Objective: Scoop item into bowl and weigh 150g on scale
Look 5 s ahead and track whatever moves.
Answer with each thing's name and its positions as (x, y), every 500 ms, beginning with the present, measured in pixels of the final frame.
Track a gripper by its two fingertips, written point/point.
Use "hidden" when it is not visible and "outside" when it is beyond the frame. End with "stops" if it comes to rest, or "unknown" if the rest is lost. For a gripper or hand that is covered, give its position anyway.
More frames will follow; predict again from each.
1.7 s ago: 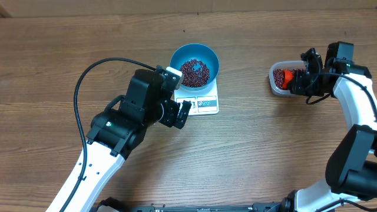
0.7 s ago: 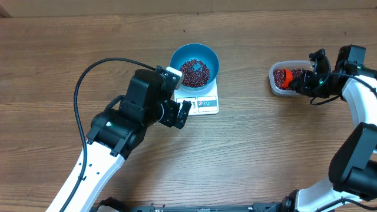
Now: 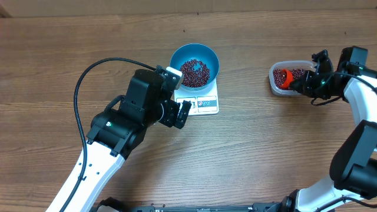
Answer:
orange measuring scoop: (287, 79) (289, 79) (290, 79) (291, 79) (294, 77) (293, 69) (276, 64) (252, 62) (227, 61) (204, 58) (205, 57)
robot's right gripper: (292, 87)/(292, 87) (294, 88)/(294, 88) (296, 88)/(296, 88) (298, 87)/(298, 87) (304, 86)/(304, 86) (304, 81)/(304, 81) (289, 75)/(289, 75) (262, 74)/(262, 74) (237, 69)/(237, 69) (218, 67)/(218, 67) (219, 66)/(219, 66)

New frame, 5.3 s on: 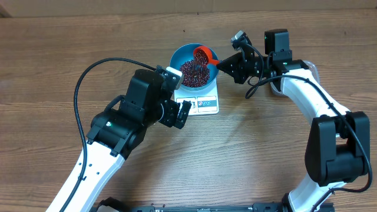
orange measuring scoop: (205, 57) (205, 57) (205, 57) (204, 57) (204, 57) (204, 57) (203, 57) (202, 58) (206, 55) (216, 45) (237, 43)
robot's right gripper: (220, 66)/(220, 66) (219, 66)/(219, 66) (219, 66)/(219, 66) (219, 66)/(219, 66) (219, 66)/(219, 66) (219, 65)/(219, 65) (220, 65)/(220, 65) (220, 65)/(220, 65) (220, 65)/(220, 65) (229, 55)/(229, 55) (245, 48)/(245, 48)

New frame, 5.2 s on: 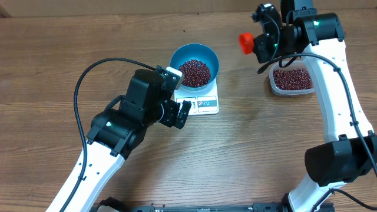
orange measuring scoop: (248, 44) hidden (312, 67) (305, 79) (300, 83) (296, 84) (293, 84) (291, 83) hidden hidden hidden
robot's right gripper: (258, 51)/(258, 51) (292, 62)/(292, 62) (314, 67)/(314, 67) (306, 79)/(306, 79) (302, 84)/(302, 84) (297, 86)/(297, 86) (294, 86)/(294, 86) (292, 84)/(292, 84) (301, 82)/(301, 82) (298, 85)/(298, 85) (288, 86)/(288, 86)

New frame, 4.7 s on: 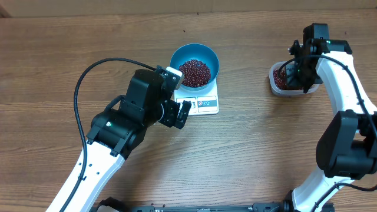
orange measuring scoop: hidden hidden (289, 80) (286, 80) (285, 81) (287, 79) (292, 76) (293, 74) (292, 71) (285, 65) (274, 59)
robot's right gripper: (295, 85)/(295, 85) (286, 86)/(286, 86) (292, 86)/(292, 86) (290, 87)/(290, 87) (288, 88)/(288, 88) (292, 86)/(292, 86) (301, 84)/(301, 84) (304, 82)/(304, 82) (303, 81)/(303, 81) (302, 79)/(302, 79) (300, 71)/(300, 71)

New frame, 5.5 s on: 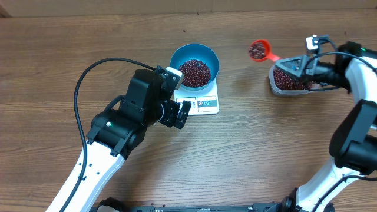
orange measuring scoop: (263, 52) (230, 53) (211, 55) (206, 56) (203, 57) stops
robot's right gripper: (274, 66)/(274, 66) (243, 67)/(243, 67) (226, 64)/(226, 64) (217, 66)/(217, 66) stops

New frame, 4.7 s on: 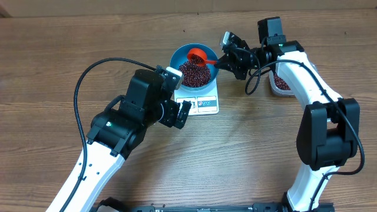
orange measuring scoop: (200, 57) (200, 57) (200, 55) (203, 59) (237, 42) (286, 51) (296, 63) (301, 72) (298, 76) (293, 76) (288, 77)
robot's right gripper: (217, 65)/(217, 65) (218, 62)/(218, 62) (218, 62)/(218, 62) (223, 67)/(223, 67) (251, 56)/(251, 56) (292, 68)/(292, 68) (304, 85)/(304, 85) (301, 87)/(301, 87) (297, 89)/(297, 89) (291, 91)/(291, 91) (283, 90)/(283, 90)

